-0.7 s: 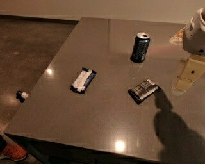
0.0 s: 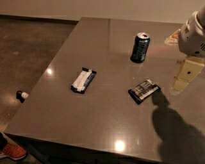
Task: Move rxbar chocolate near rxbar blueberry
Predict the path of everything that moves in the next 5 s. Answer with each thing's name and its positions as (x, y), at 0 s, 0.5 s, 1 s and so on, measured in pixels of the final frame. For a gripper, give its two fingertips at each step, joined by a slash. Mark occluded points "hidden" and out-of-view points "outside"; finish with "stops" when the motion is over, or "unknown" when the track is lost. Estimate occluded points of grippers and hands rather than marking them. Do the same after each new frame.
black chocolate rxbar: (144, 91) (144, 91) (144, 91) (144, 91) (144, 91) (144, 91) (144, 90) (144, 88) (142, 90) (133, 89) (114, 90)
robot gripper: (165, 42)/(174, 94) (153, 49)/(167, 97) (142, 55)/(160, 100) (133, 61)/(155, 102) (132, 66)/(154, 104) (132, 71)/(153, 105) (131, 79)/(147, 100) (133, 84)/(142, 96) (133, 84)/(141, 97) (124, 83)/(133, 96) (104, 83)/(114, 97)

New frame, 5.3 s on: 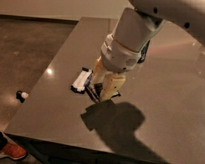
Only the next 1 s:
black chocolate rxbar: (102, 92) (97, 89) (92, 86)
robot gripper: (92, 85)/(102, 100) (88, 82)/(96, 96) (84, 80)/(89, 92)

